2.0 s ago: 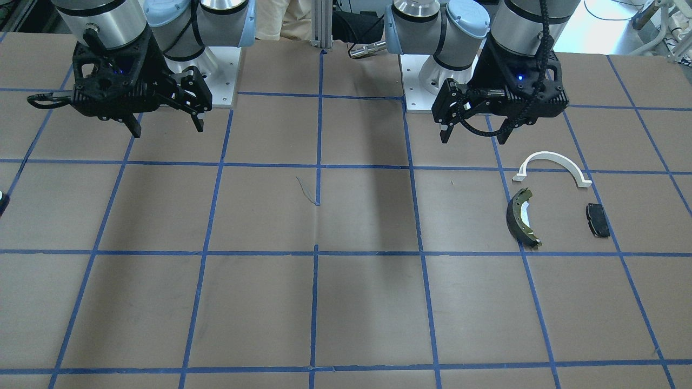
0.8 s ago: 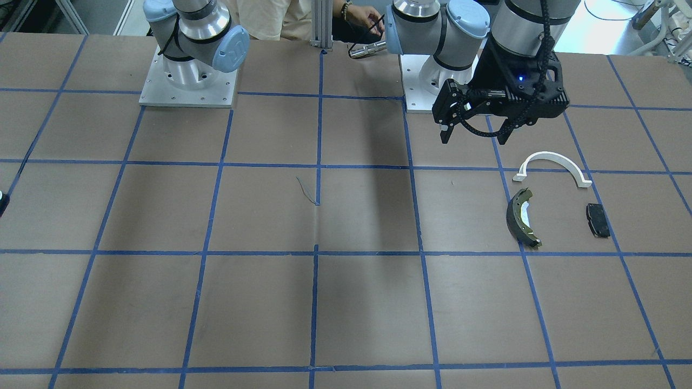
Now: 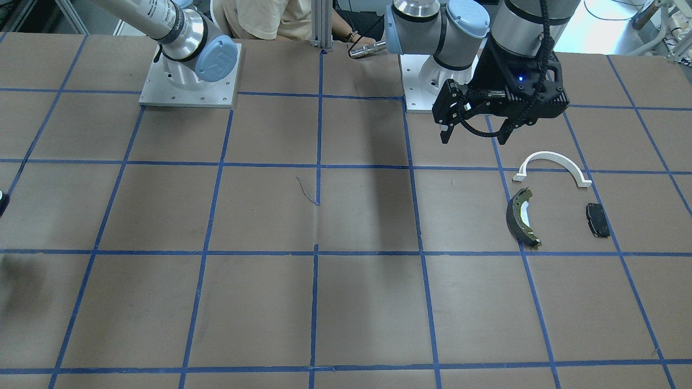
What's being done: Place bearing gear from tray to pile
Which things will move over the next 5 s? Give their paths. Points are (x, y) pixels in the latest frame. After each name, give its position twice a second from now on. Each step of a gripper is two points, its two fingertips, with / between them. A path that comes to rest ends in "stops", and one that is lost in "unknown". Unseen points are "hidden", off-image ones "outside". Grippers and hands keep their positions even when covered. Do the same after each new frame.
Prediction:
robot's left gripper: (497, 142)/(445, 141) (497, 142)/(445, 141) (497, 142)/(446, 140) (498, 141)/(446, 140) (498, 141)/(446, 139) (498, 141)/(446, 139) (498, 140)/(446, 139) (498, 140)/(446, 139) (503, 146)/(450, 144) (494, 158)/(444, 158) (491, 166)/(442, 165)
robot's right gripper: outside outside outside outside outside outside (24, 241)/(10, 242) (169, 218)/(157, 218) (293, 215)/(282, 214) (343, 216)/(334, 215) (322, 237)/(281, 237)

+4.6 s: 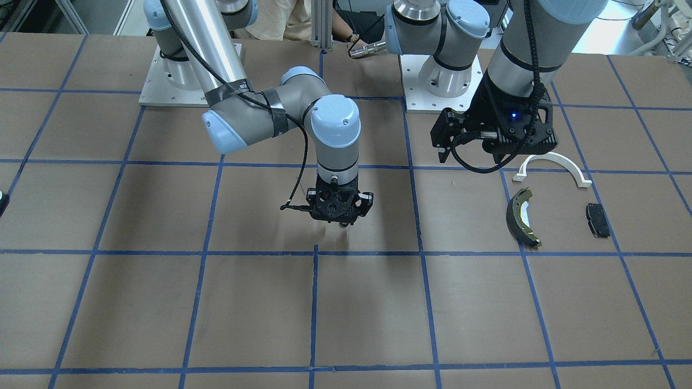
robot's left gripper: (493, 160)/(443, 159) (490, 173)/(441, 172) (455, 196)/(412, 198) (378, 206)/(339, 209) (360, 215)/(323, 216) (360, 221)/(325, 221) (349, 224)/(336, 224) (369, 229)/(359, 229) (459, 225)/(449, 224) (534, 217)/(524, 216) (565, 220)/(555, 219)
robot's right gripper: (347, 220)/(332, 219) (291, 241)/(248, 242) (139, 254)/(89, 256) (35, 237)/outside outside outside outside outside outside outside outside

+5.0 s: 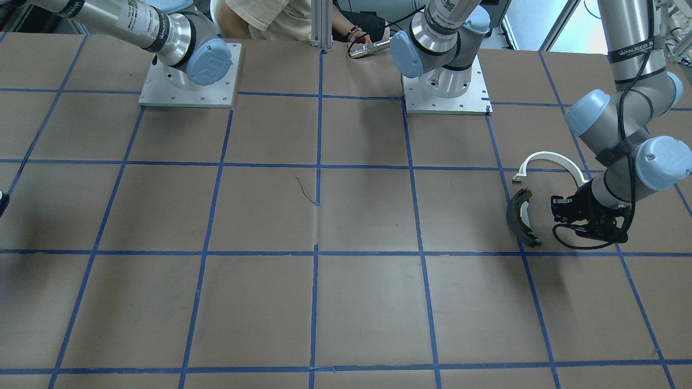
robot's left gripper: (565, 221)/(555, 219) (575, 222)/(550, 218) (581, 223)/(542, 217) (559, 211)/(519, 208) (524, 176)/(477, 172) (495, 152)/(444, 144) (491, 152)/(441, 144) (488, 157)/(438, 150) (428, 182)/(383, 180) (367, 199)/(328, 200) (350, 211)/(314, 210)
robot's right gripper: outside outside outside (90, 265)/(78, 270) (219, 233)/(208, 235) (303, 216)/(293, 216) (335, 218)/(325, 217) (311, 229)/(275, 228) (205, 212)/(154, 213) (176, 146)/(118, 145) (181, 143)/(123, 142)

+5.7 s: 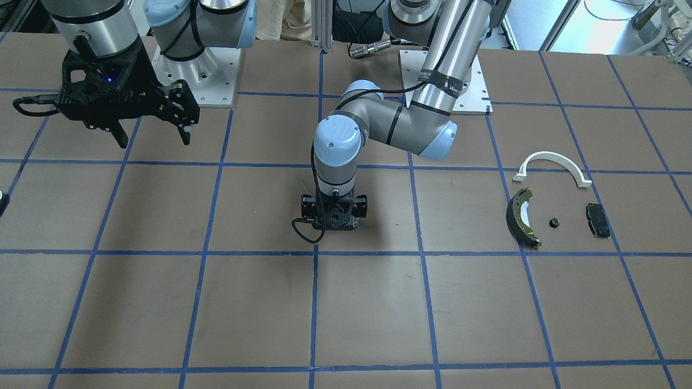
robot's left gripper: (350, 223)/(316, 222) (342, 226)/(324, 226) (341, 231)/(329, 231) (387, 231)/(373, 231) (464, 219)/(450, 218) (521, 217)/(508, 215) (544, 220)/(532, 219) (550, 223)/(538, 222) (561, 222)/(533, 219) (570, 210)/(531, 208) (534, 164)/(488, 167)

